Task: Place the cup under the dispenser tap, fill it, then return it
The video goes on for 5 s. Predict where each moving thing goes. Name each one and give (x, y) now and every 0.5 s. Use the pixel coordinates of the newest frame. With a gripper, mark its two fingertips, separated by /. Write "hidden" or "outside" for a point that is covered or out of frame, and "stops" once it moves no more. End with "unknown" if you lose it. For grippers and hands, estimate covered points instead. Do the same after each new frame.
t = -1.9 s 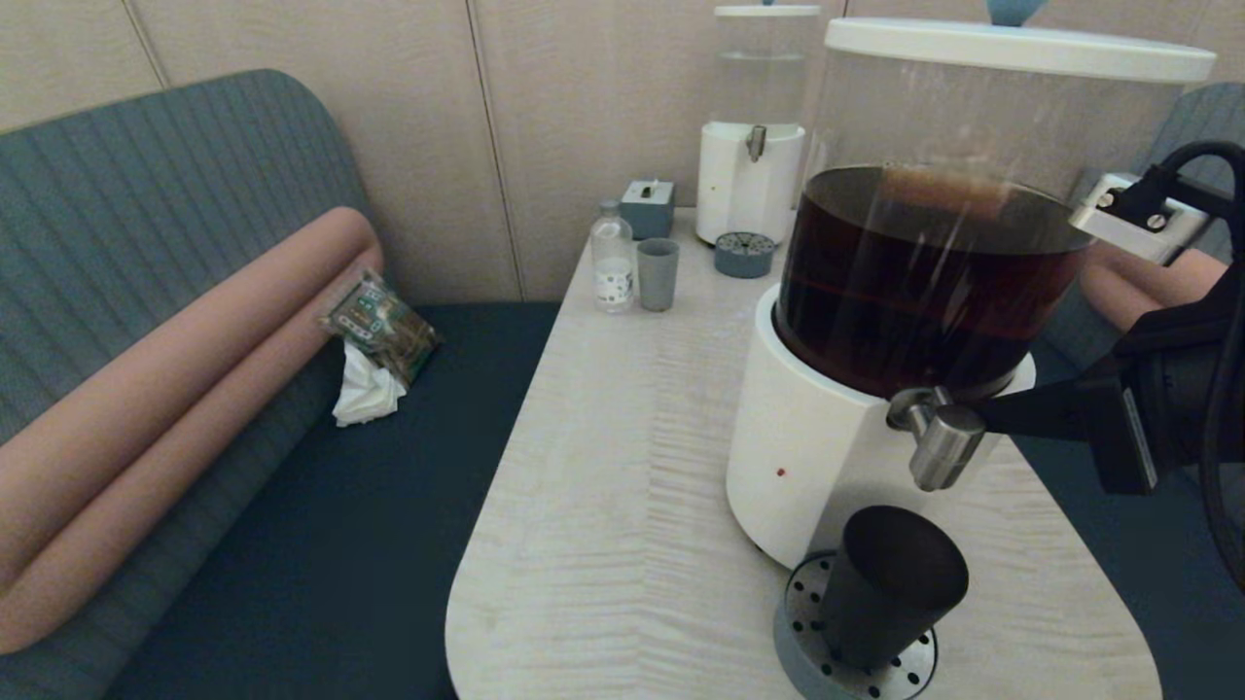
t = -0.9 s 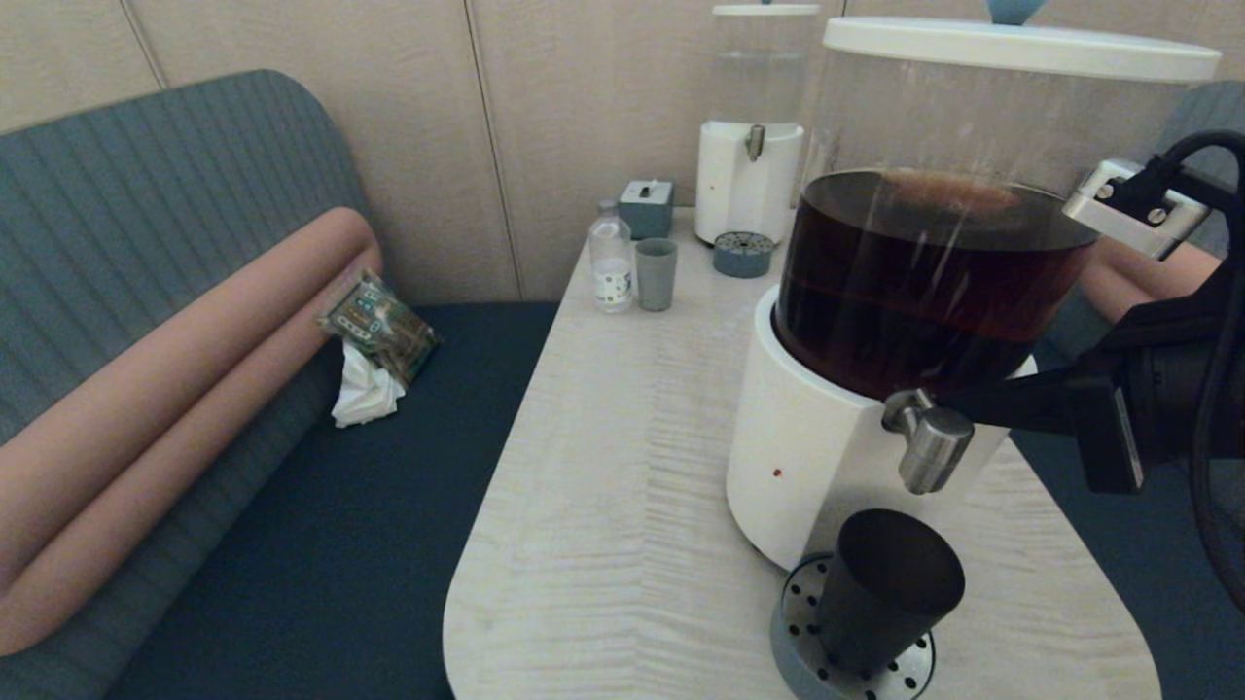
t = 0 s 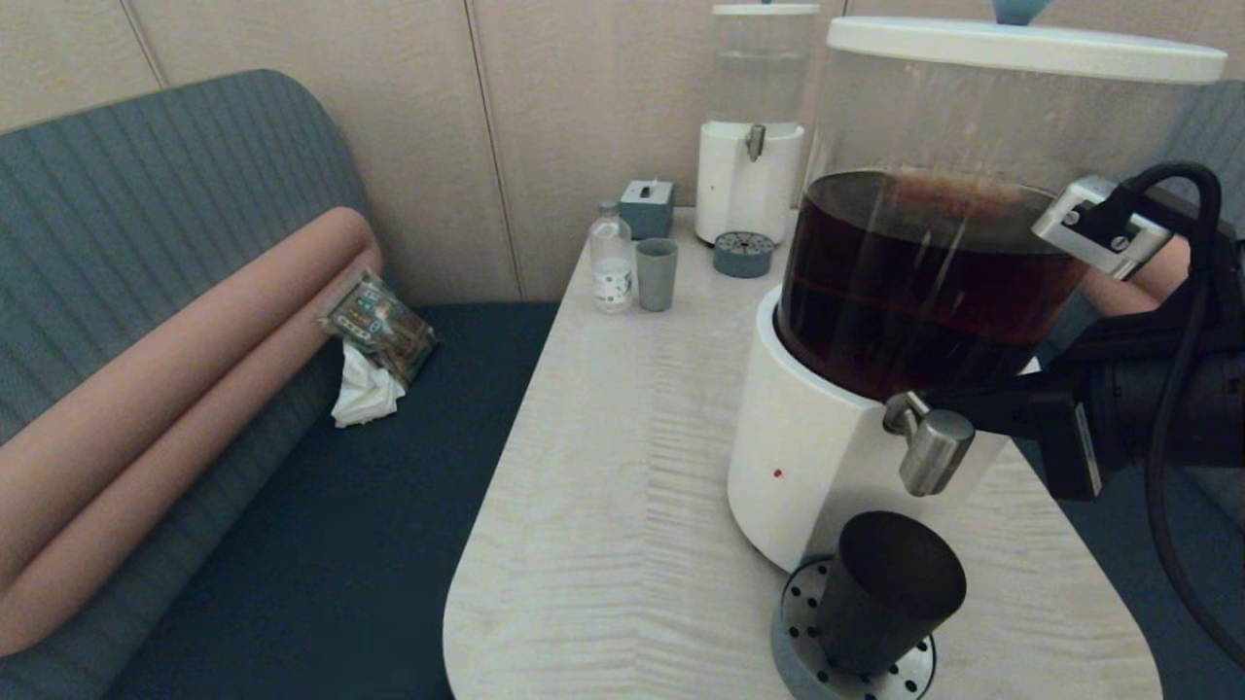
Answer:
robot's right gripper: (919, 411)/(921, 410) (916, 403)/(918, 401) (907, 398)/(908, 397) (915, 392)/(917, 391) (954, 368)/(956, 366) (1068, 383)/(1071, 381) (1213, 416)/(1216, 415) outside outside outside outside

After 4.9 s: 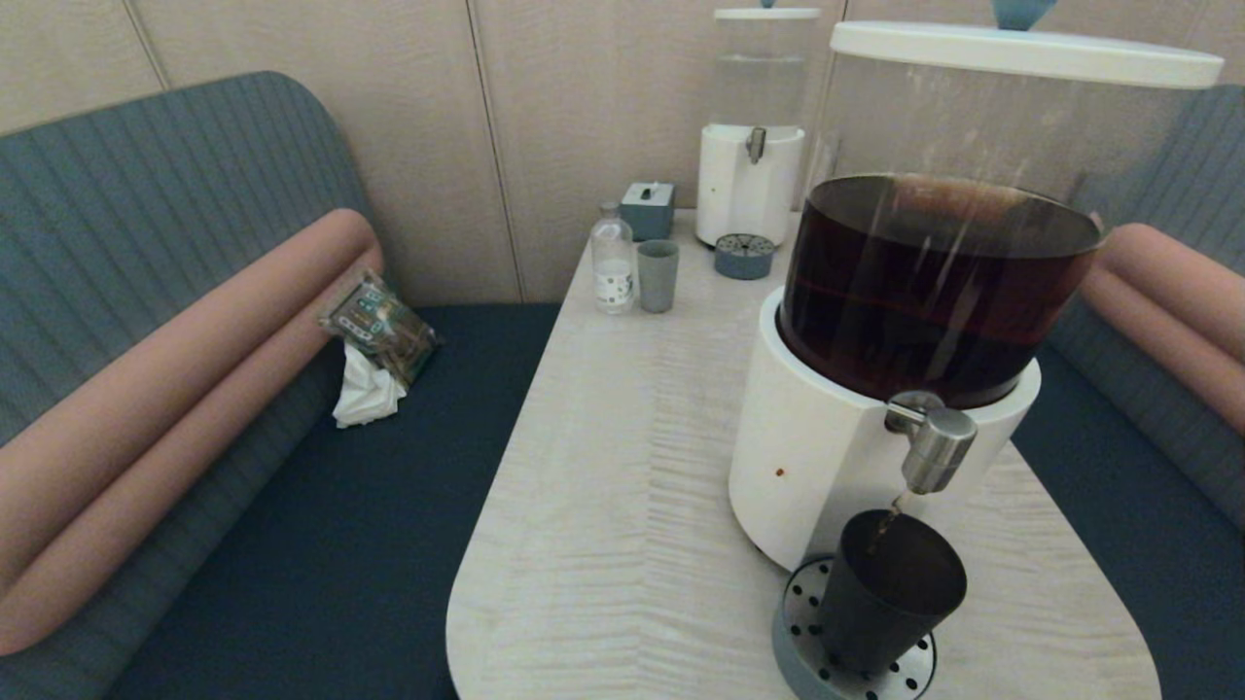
robot's left gripper: outside outside outside outside outside outside (288, 397)/(288, 398) (502, 409)/(503, 411) (659, 380)/(660, 382) (777, 391)/(779, 394) (842, 429)/(844, 431)

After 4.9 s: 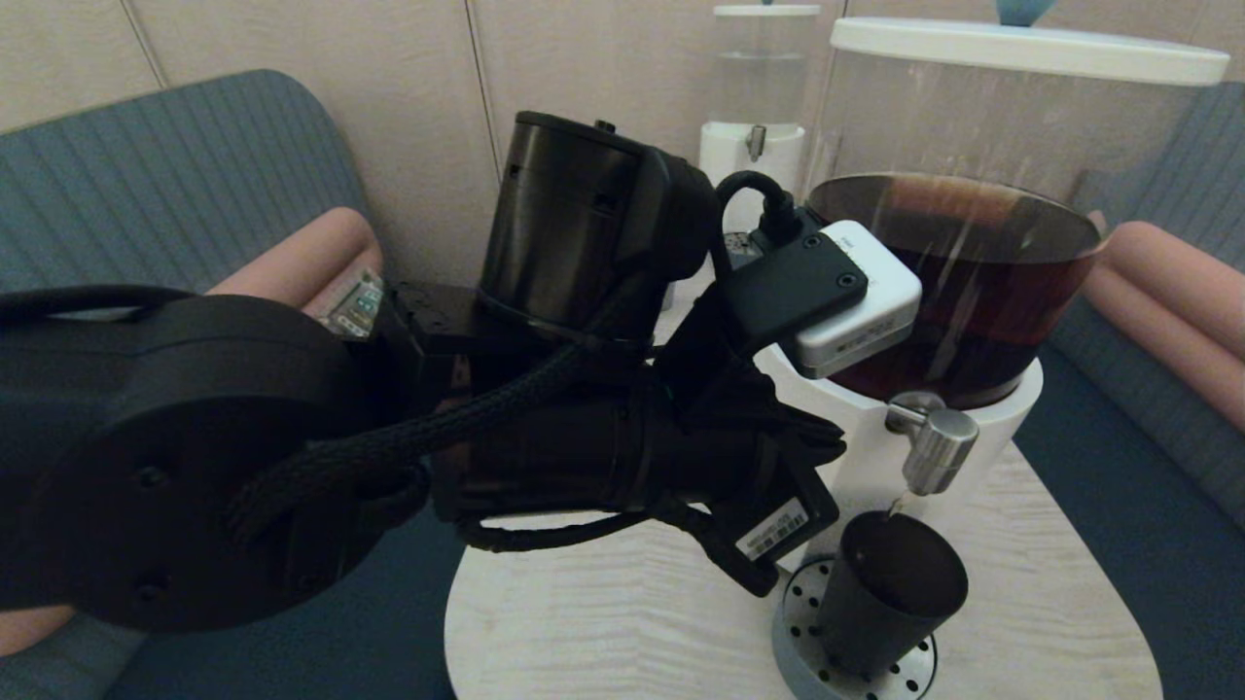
metal dispenser tap: (936, 443) (936, 443) (936, 443) (938, 442) (966, 442) (991, 448) stops
robot's left gripper: (837, 428)/(839, 431) (872, 416)/(874, 419) (885, 423)/(887, 425) (894, 395)/(896, 398) (931, 375)/(933, 377) (955, 383)/(958, 385) (954, 394)/(956, 397) (921, 413)/(923, 416) (929, 406)/(931, 408) (951, 405)/(954, 407) (957, 407)/(959, 410)

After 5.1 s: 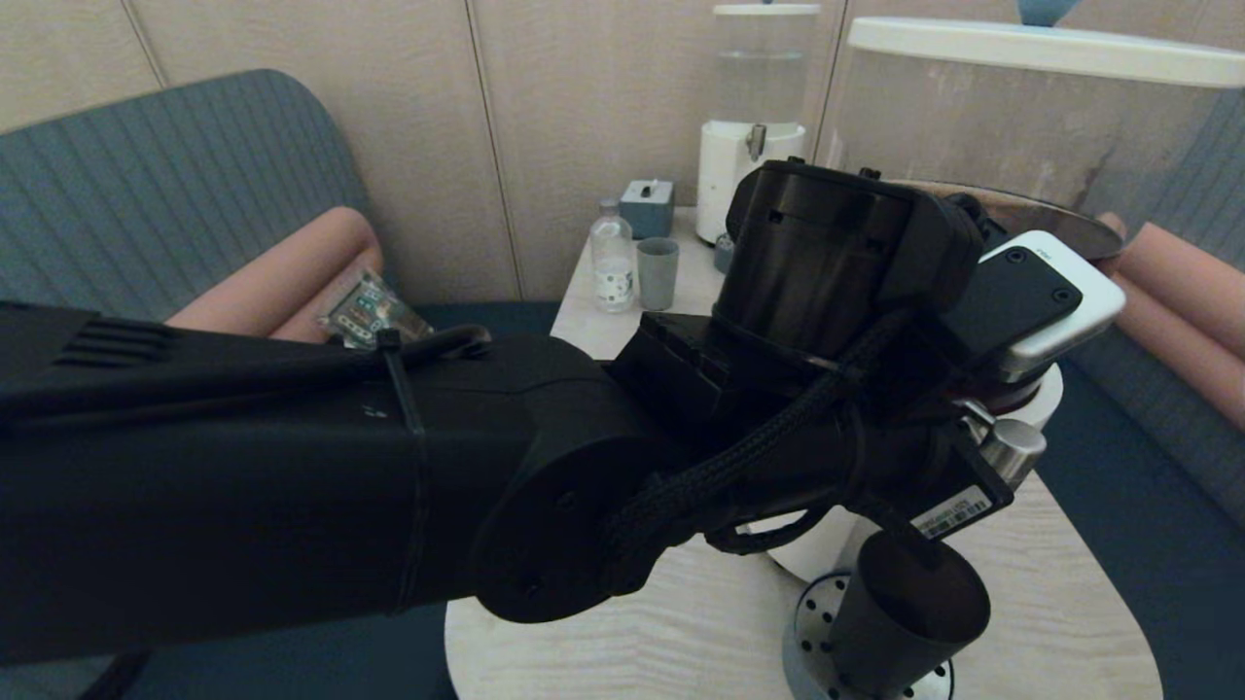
robot's left gripper: (958, 405)/(961, 408) (975, 374)/(978, 376) (940, 393)/(943, 395) (805, 342)/(808, 344) (655, 443)/(658, 445) (622, 448)/(624, 451) (673, 465)/(675, 468) (686, 513)/(688, 515) (683, 559)/(724, 625) (680, 585)/outside (678, 581)/outside

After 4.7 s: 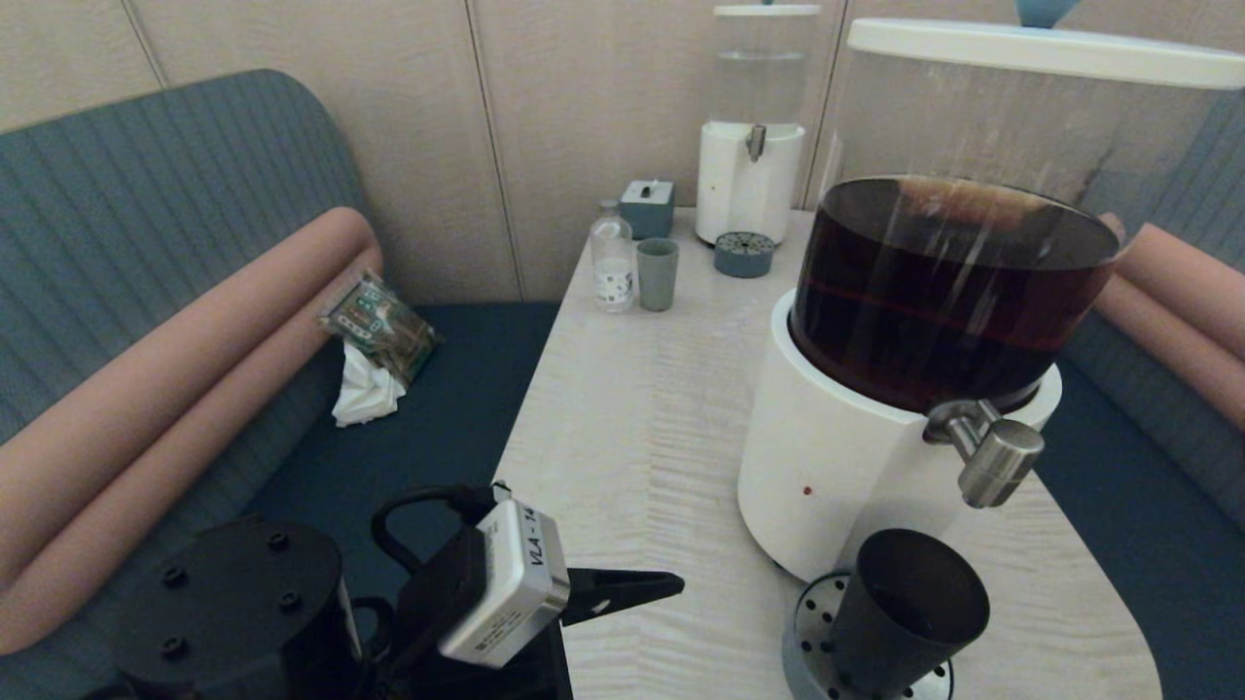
robot's left gripper: (678, 577)/outside (678, 578)/outside (684, 602)/outside (717, 583)/outside (794, 597)/outside (801, 613)/outside (802, 598)/outside (806, 603)/outside (789, 593)/outside (815, 568)/outside (829, 557)/outside

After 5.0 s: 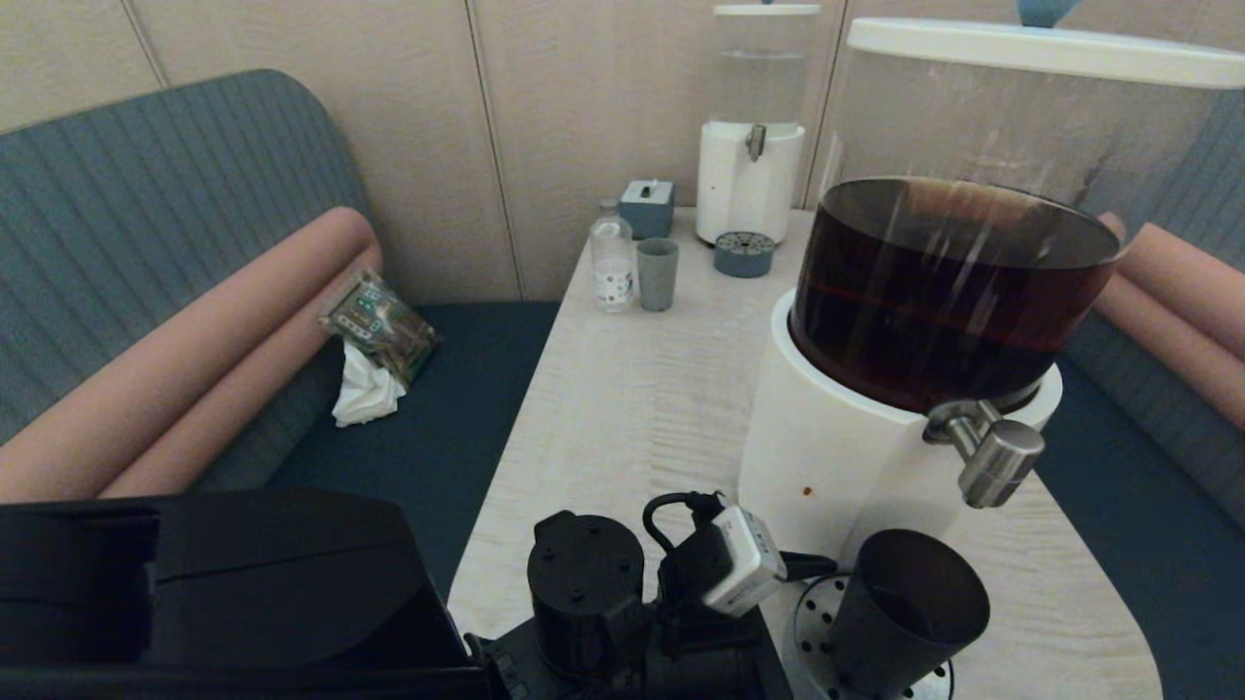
robot's left gripper: (829, 557)/outside (828, 548)/(912, 683) (832, 544)/(916, 673) (837, 540)/(920, 666) (843, 534)/(927, 658) (849, 531)/(934, 651) (854, 529)/(938, 648) (856, 529)/(940, 649) (871, 544)/(928, 623) (873, 562)/(919, 630) (847, 575)/(894, 646)

